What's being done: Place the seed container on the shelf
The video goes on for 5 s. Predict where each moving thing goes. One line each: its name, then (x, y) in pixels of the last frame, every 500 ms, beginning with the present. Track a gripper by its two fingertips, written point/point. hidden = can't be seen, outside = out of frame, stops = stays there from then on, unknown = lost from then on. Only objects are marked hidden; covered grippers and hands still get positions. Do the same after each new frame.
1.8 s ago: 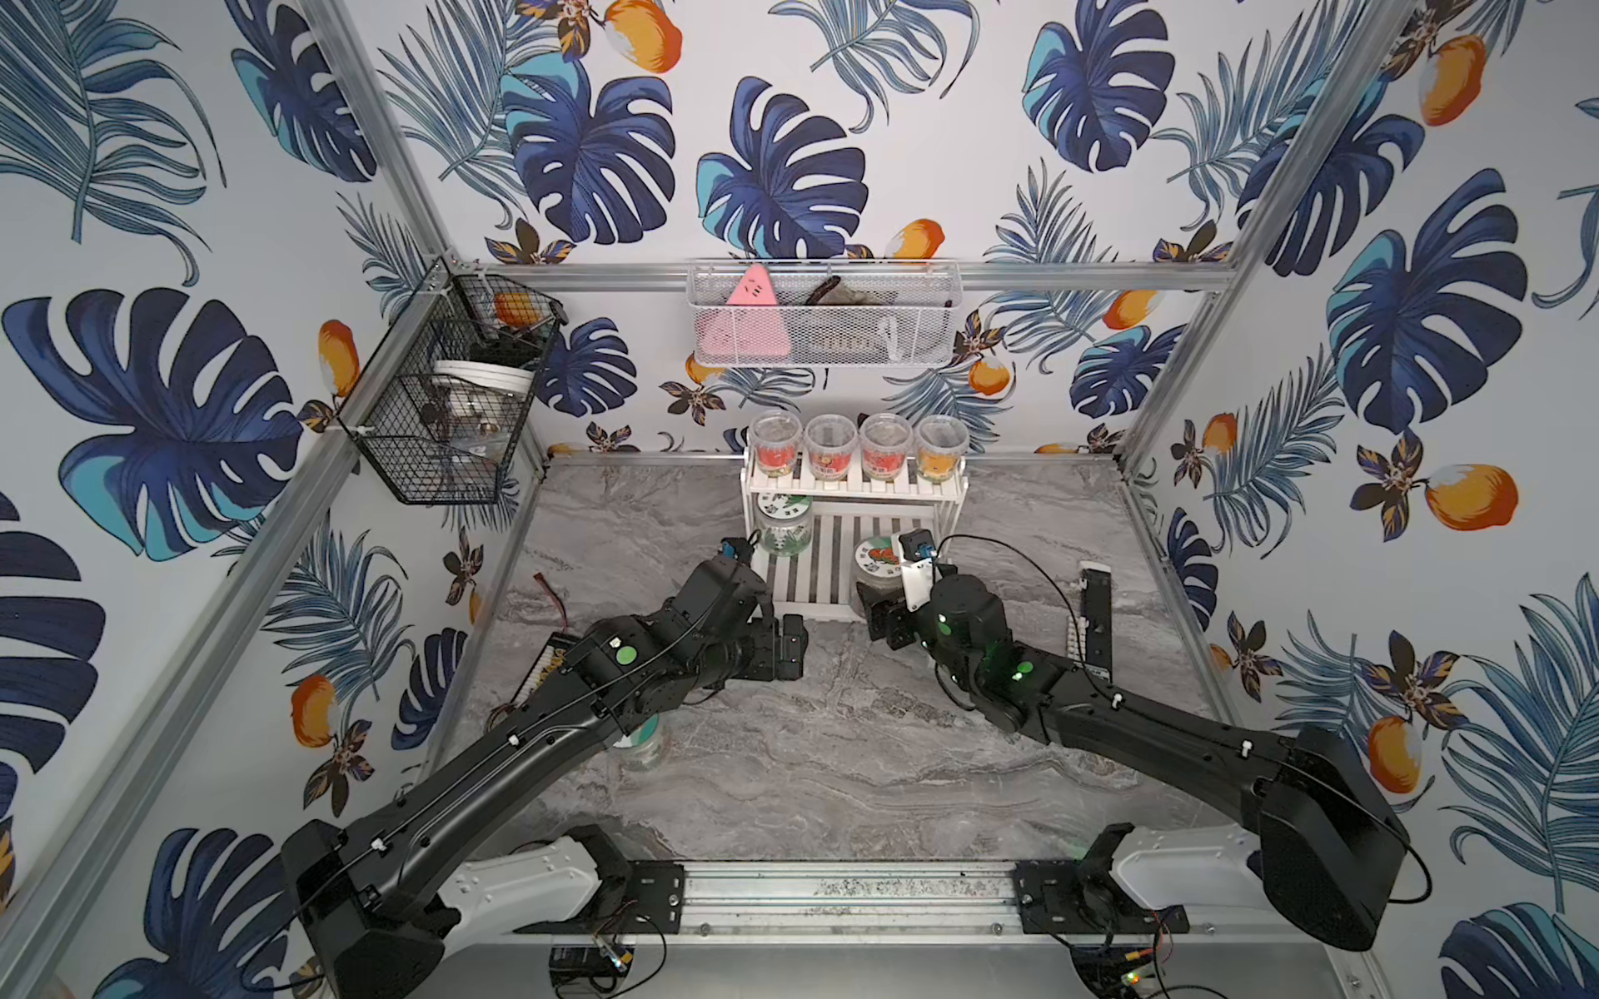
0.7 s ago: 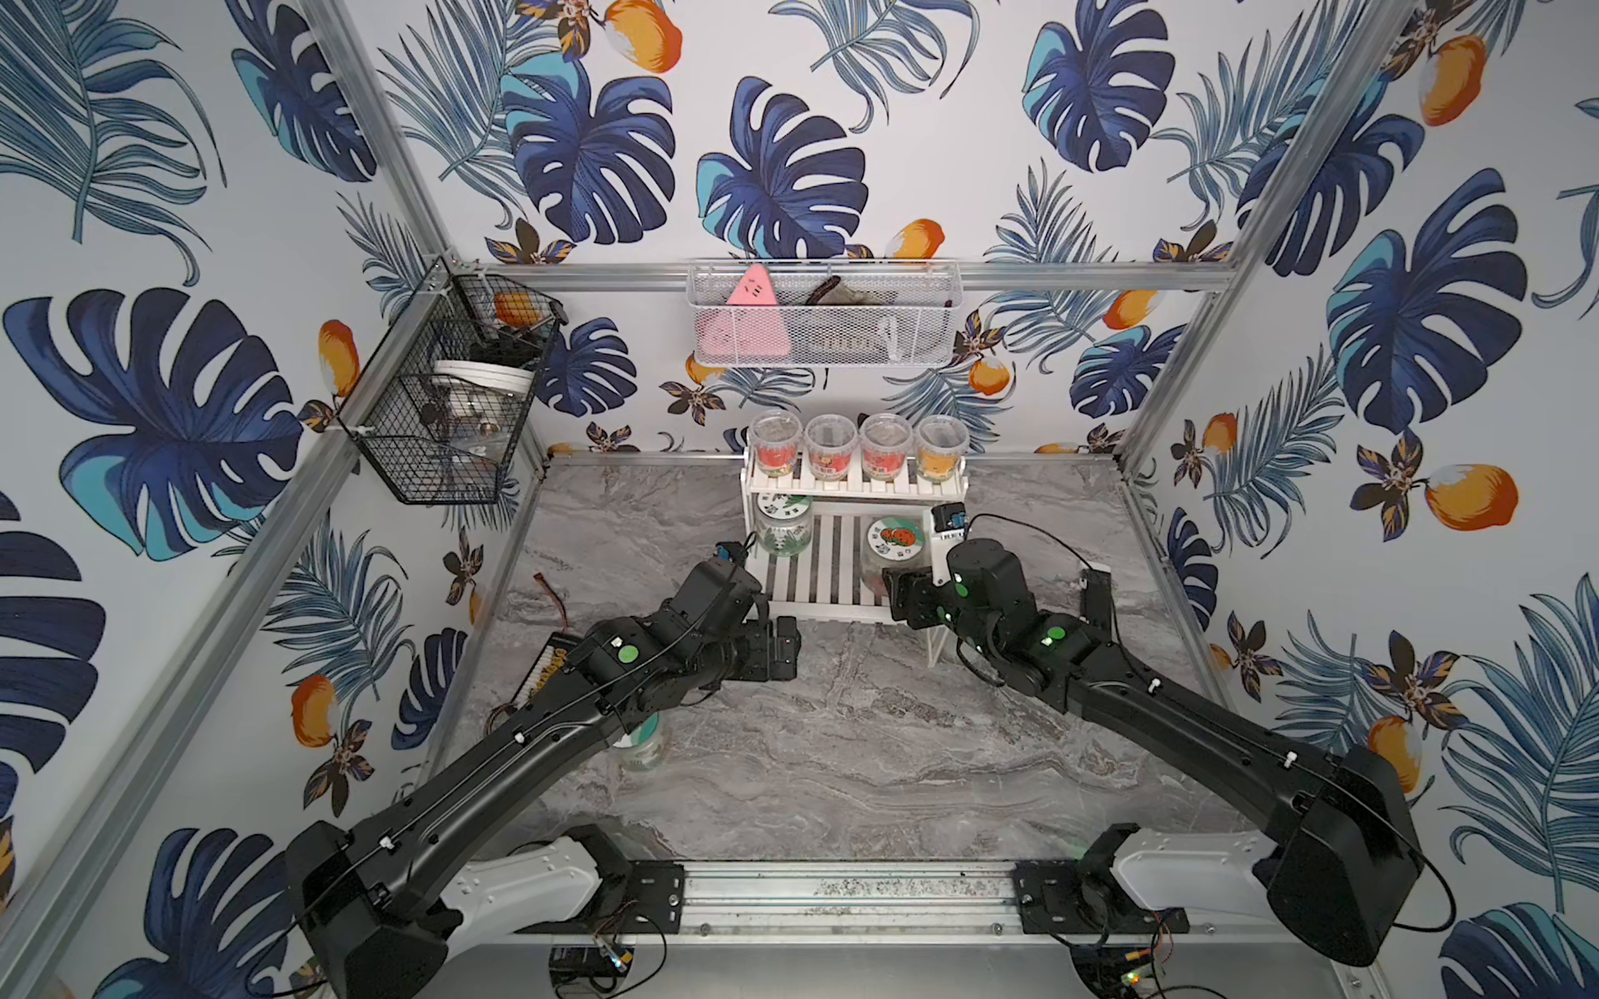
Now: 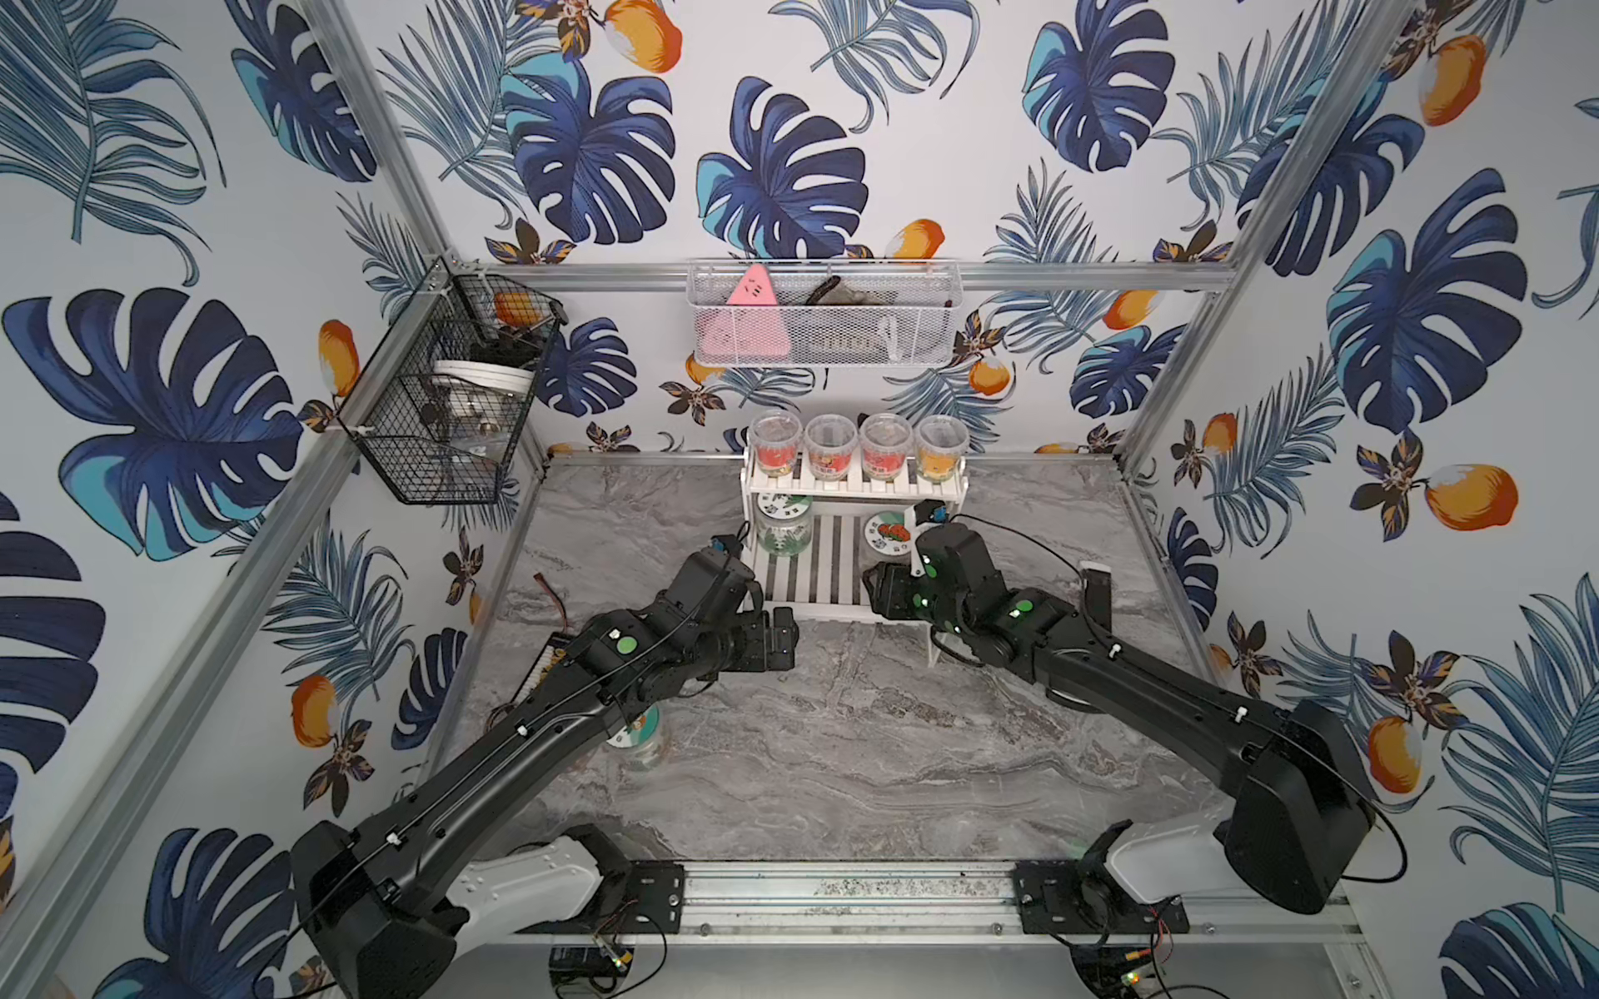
robot's left gripper: (730, 633)/(798, 633) (730, 632)/(798, 633) (730, 631)/(797, 632) (730, 633)/(797, 634) (731, 633)/(798, 635) (732, 634)/(799, 636) (732, 635)/(799, 636) (719, 627)/(787, 627) (616, 653)/(686, 629) (584, 707)/(652, 676) (595, 733)/(660, 700)
robot's right gripper: (865, 576)/(902, 577) (876, 558)/(911, 563) (879, 536)/(912, 543) (881, 534)/(916, 538) (883, 532)/(918, 534) (885, 530)/(922, 533) (884, 529)/(922, 532) (884, 541)/(928, 544) (864, 606)/(901, 596) (845, 667)/(884, 640) (845, 671)/(887, 643)

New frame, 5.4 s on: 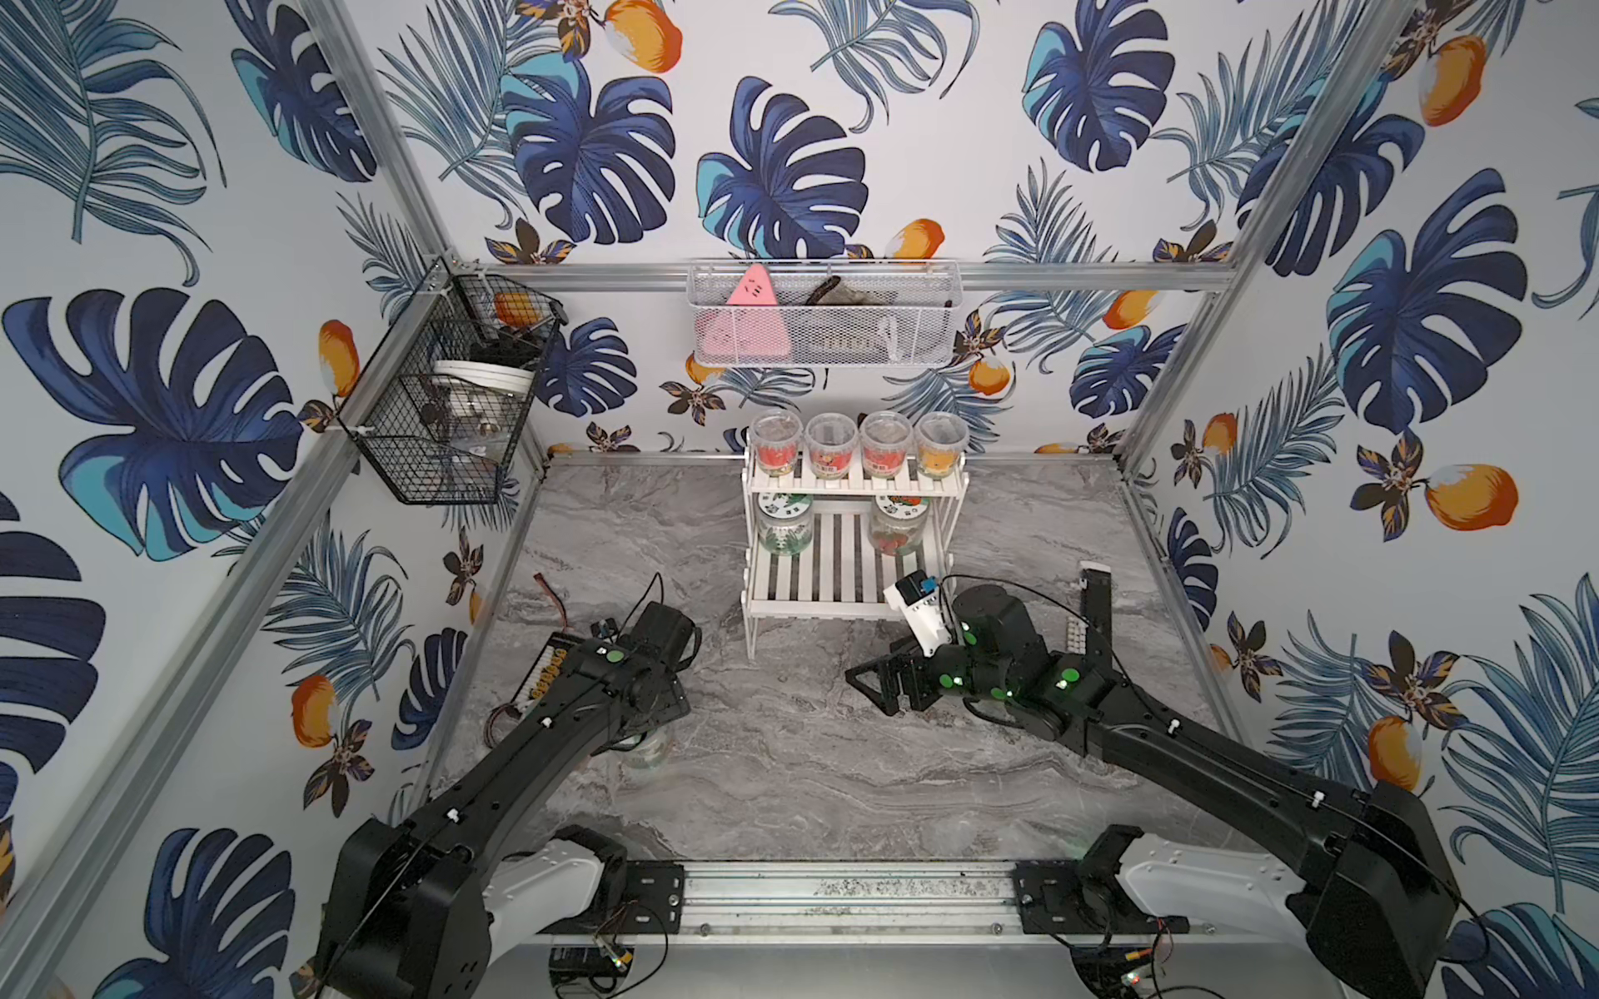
seed container with teal label: (635, 729) (724, 740) (792, 742) (819, 744) (820, 744) (817, 746) (814, 741) (806, 702) (804, 688) stops
robot's left gripper: (607, 730)/(665, 705) (680, 728)/(740, 718) (761, 722)/(820, 737) (785, 715)/(848, 741) (775, 714)/(839, 741) (782, 714)/(844, 745) (781, 717)/(837, 749) (779, 682)/(841, 705) (778, 661)/(844, 679) stops
robot's right gripper: (847, 676)/(890, 649) (852, 690)/(895, 665) (879, 732)/(920, 707) (879, 750)/(912, 719) (865, 763)/(897, 723) (857, 770)/(891, 724) (855, 769)/(890, 724) (845, 753)/(877, 697) (817, 717)/(850, 657) (801, 714)/(831, 655) (797, 714)/(825, 652)

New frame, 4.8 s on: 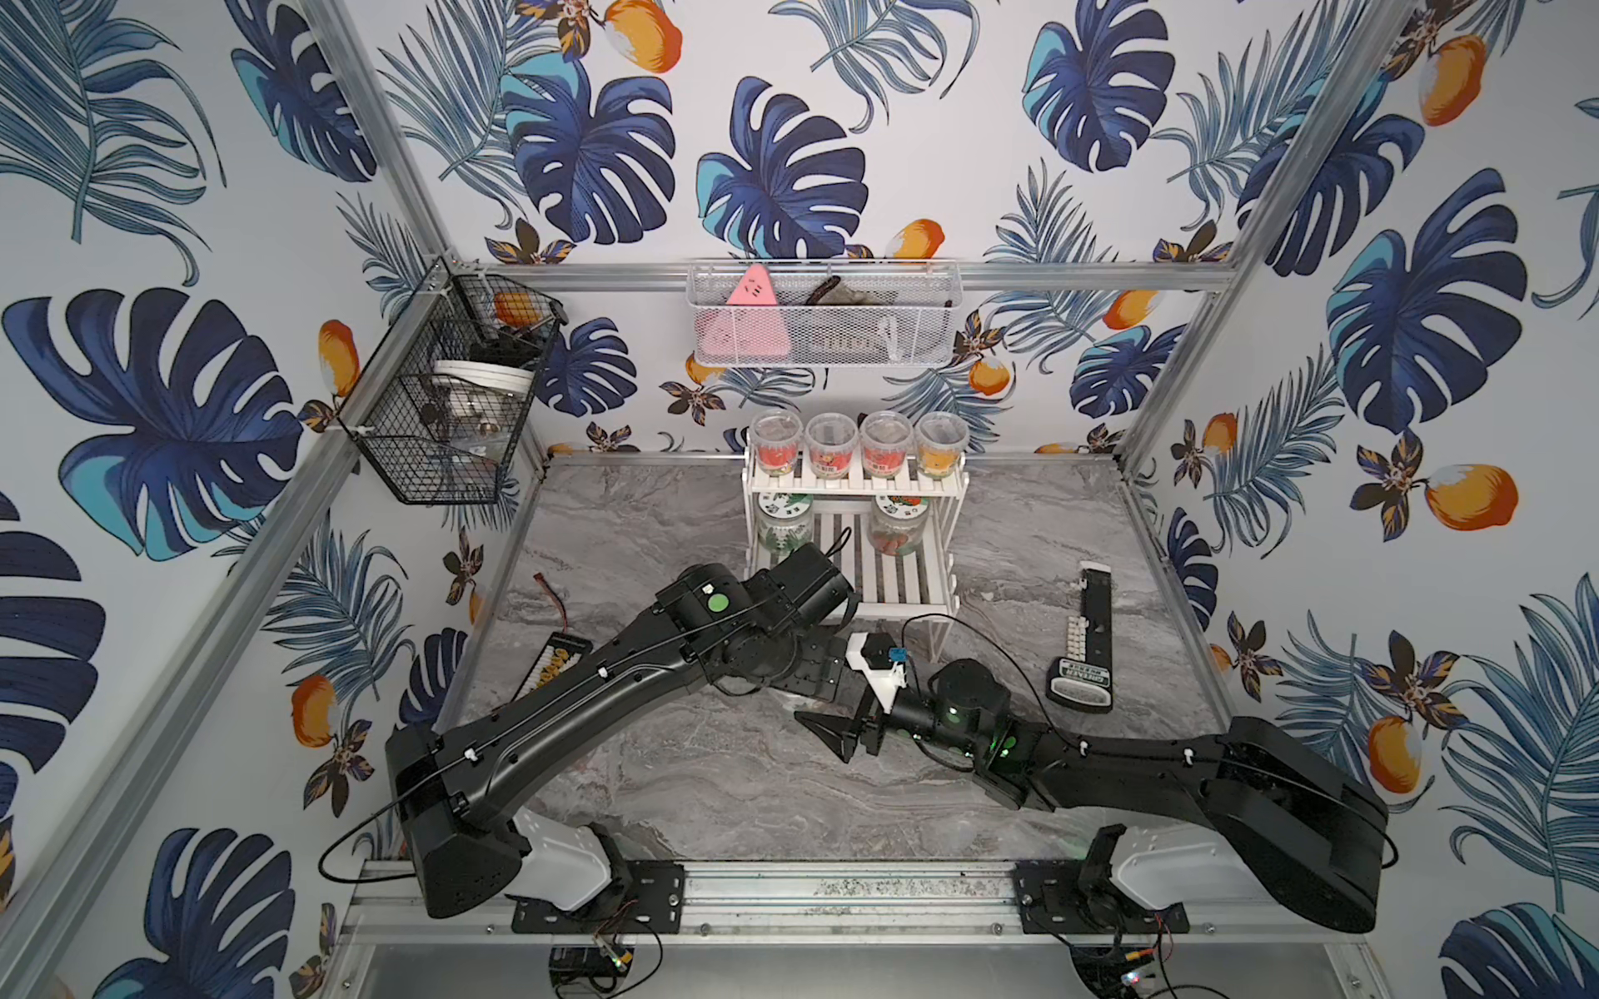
seed container with teal label: (802, 679) (804, 679) (806, 679) (803, 652) (797, 610) (790, 574) (785, 564) stops
robot's left gripper: (767, 659)/(834, 677) (776, 661)/(841, 679) (778, 660)/(843, 682) (762, 641)/(834, 660) (673, 628)/(747, 621) (653, 653)/(724, 640) (654, 659)/(724, 645) stops
robot's right gripper: (796, 715)/(824, 654) (800, 719)/(827, 656) (798, 710)/(821, 657) (793, 702)/(818, 655) (777, 635)/(813, 599) (772, 595)/(814, 568) (762, 586)/(811, 560) (773, 592)/(824, 565) stops

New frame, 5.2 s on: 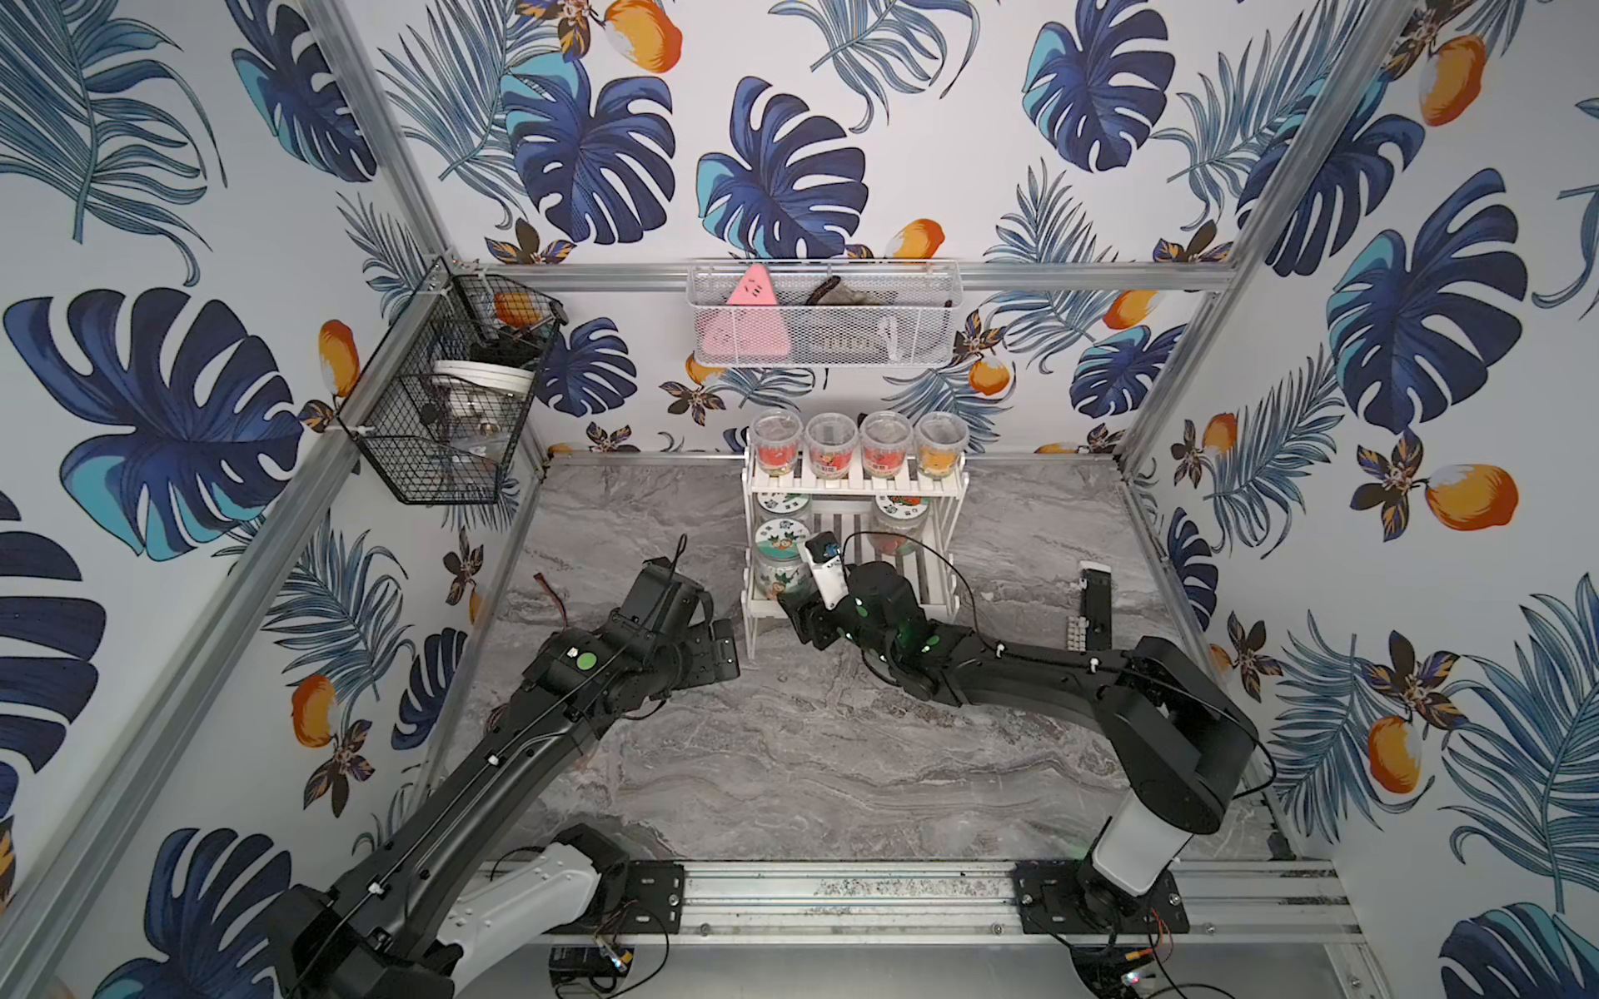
seed container with red label: (562, 732) (562, 732) (562, 732) (562, 732) (562, 732) (562, 732) (565, 737) (565, 759) (599, 762) (633, 764) (675, 762)
robot's left gripper: (664, 660)/(733, 648) (663, 660)/(732, 648) (636, 650)/(706, 633) (552, 674)/(622, 640) (493, 728)/(557, 675) (501, 744)/(562, 690) (510, 754)/(566, 701) (523, 744)/(576, 692) (546, 761)/(597, 705) (598, 778)/(644, 720) (661, 778)/(700, 730)
robot's right gripper: (780, 596)/(816, 573) (784, 598)/(822, 574) (788, 615)/(831, 584) (809, 656)/(854, 621) (823, 672)/(868, 639) (829, 676)/(876, 646) (831, 679)/(878, 649) (830, 678)/(877, 647) (821, 686)/(862, 659) (739, 788)/(771, 750) (733, 833)/(757, 784)

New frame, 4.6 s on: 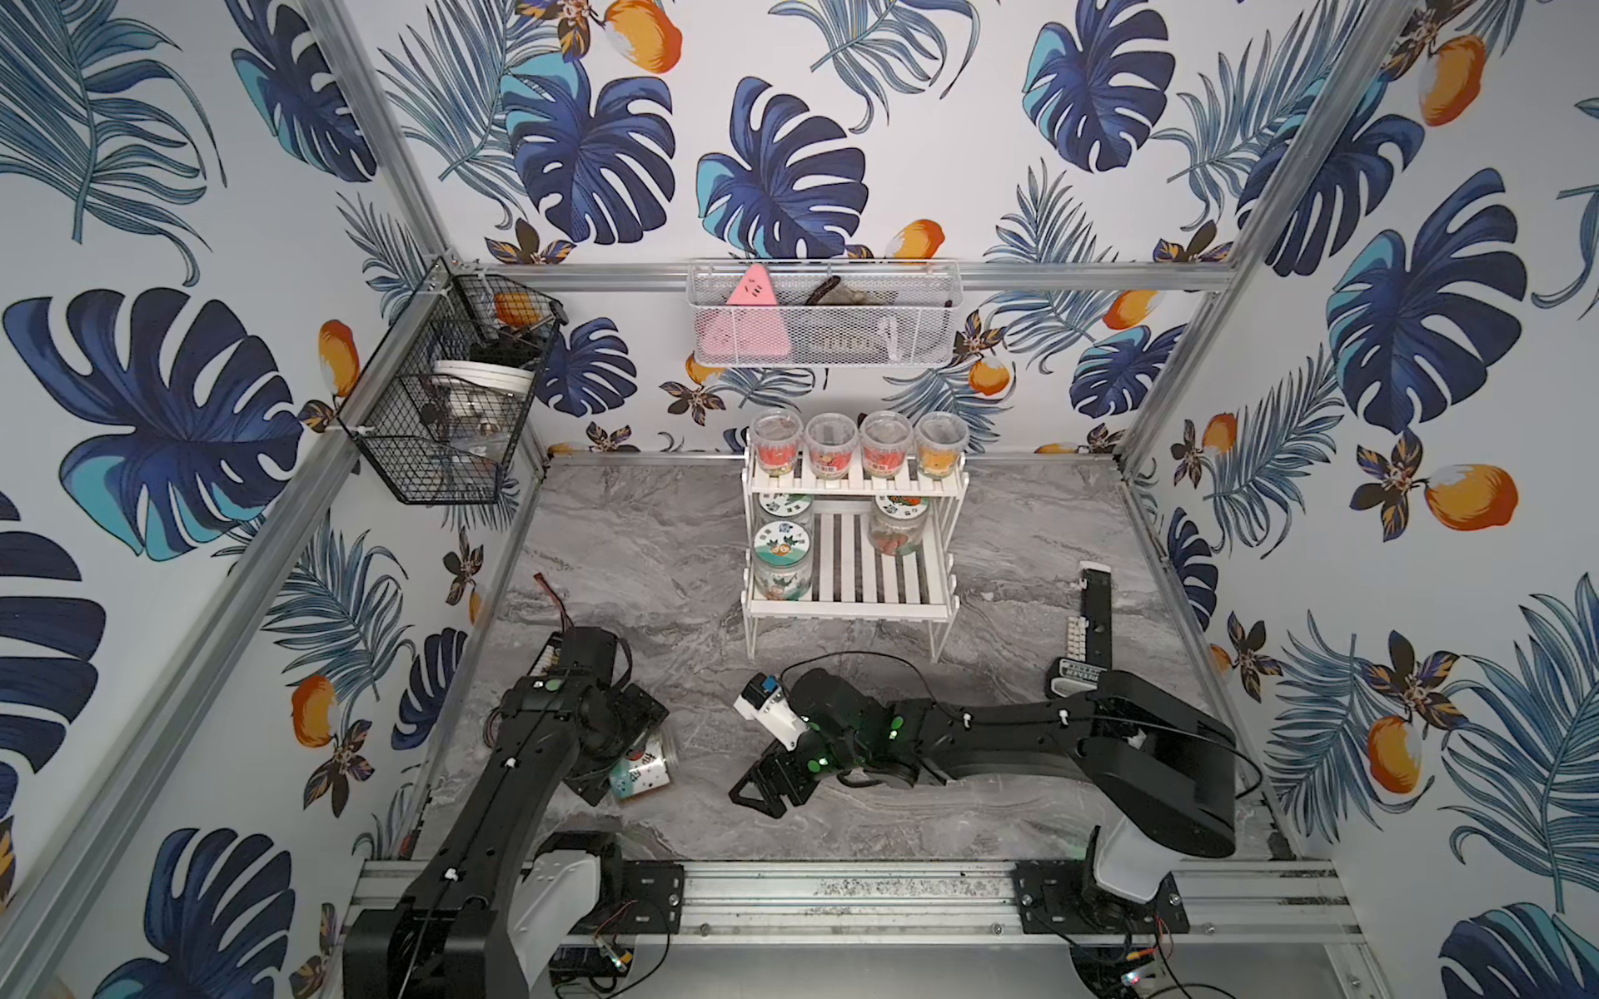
seed container with red label: (640, 764) (683, 762) (727, 759) (770, 754) (814, 750) (845, 749) (850, 753) (844, 754) hidden hidden hidden
robot's left gripper: (611, 781)/(657, 725) (670, 773)/(709, 729) (702, 750)/(739, 720) (705, 729)/(746, 697) (693, 680)/(745, 650) (691, 699)/(746, 673) (684, 696)/(740, 672) (729, 702)/(786, 700) (807, 728)/(865, 771) (820, 731)/(873, 777) (797, 683)/(857, 708)
robot's right gripper: (732, 798)/(763, 761) (736, 831)/(756, 779) (735, 798)/(752, 735) (750, 783)/(764, 727) (809, 775)/(845, 733) (849, 788)/(894, 747) (838, 790)/(884, 742) (868, 799)/(912, 749) (862, 794)/(900, 744) (870, 785)/(910, 738) (860, 777)/(899, 725)

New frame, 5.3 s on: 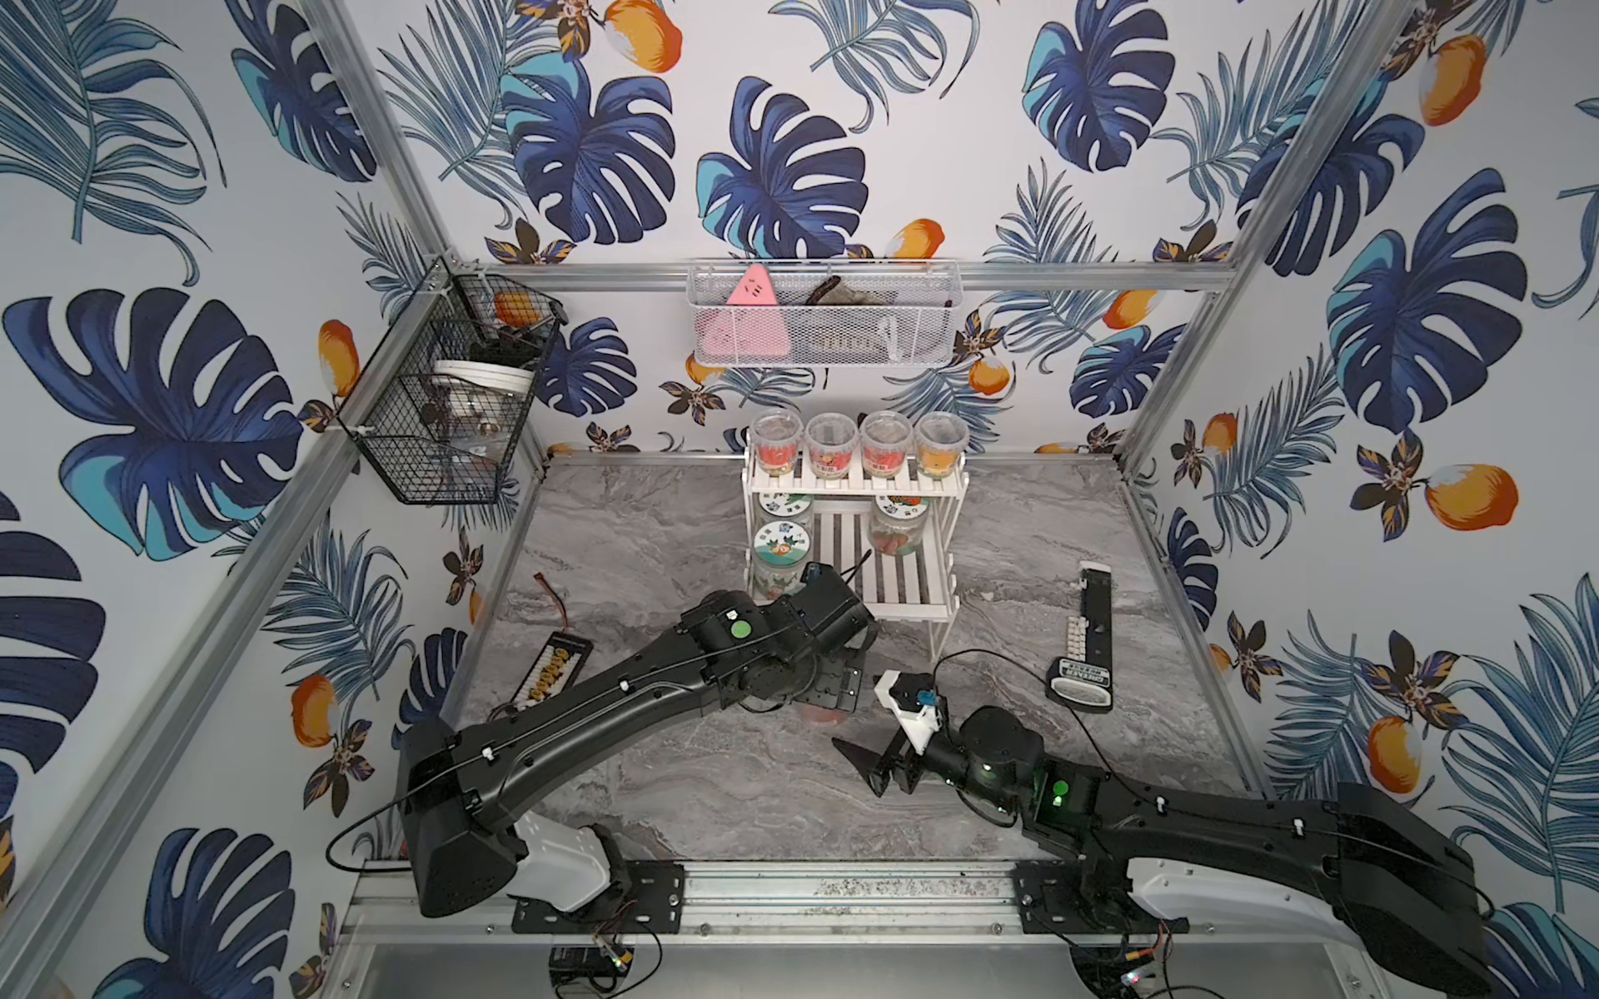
seed container with red label: (822, 692) hidden hidden hidden hidden hidden (888, 564) (894, 557) stops
robot's left gripper: (784, 665)/(850, 680) (781, 662)/(848, 681) (791, 668)/(855, 693) (807, 667)/(875, 696) (778, 643)/(851, 662) (735, 642)/(806, 642) stops
robot's right gripper: (834, 739)/(874, 681) (825, 712)/(851, 655) (816, 718)/(831, 660) (831, 719)/(850, 665) (849, 678)/(884, 637) (860, 594)/(913, 576) (867, 576)/(923, 567) (867, 574)/(926, 569) (871, 575)/(930, 569) stops

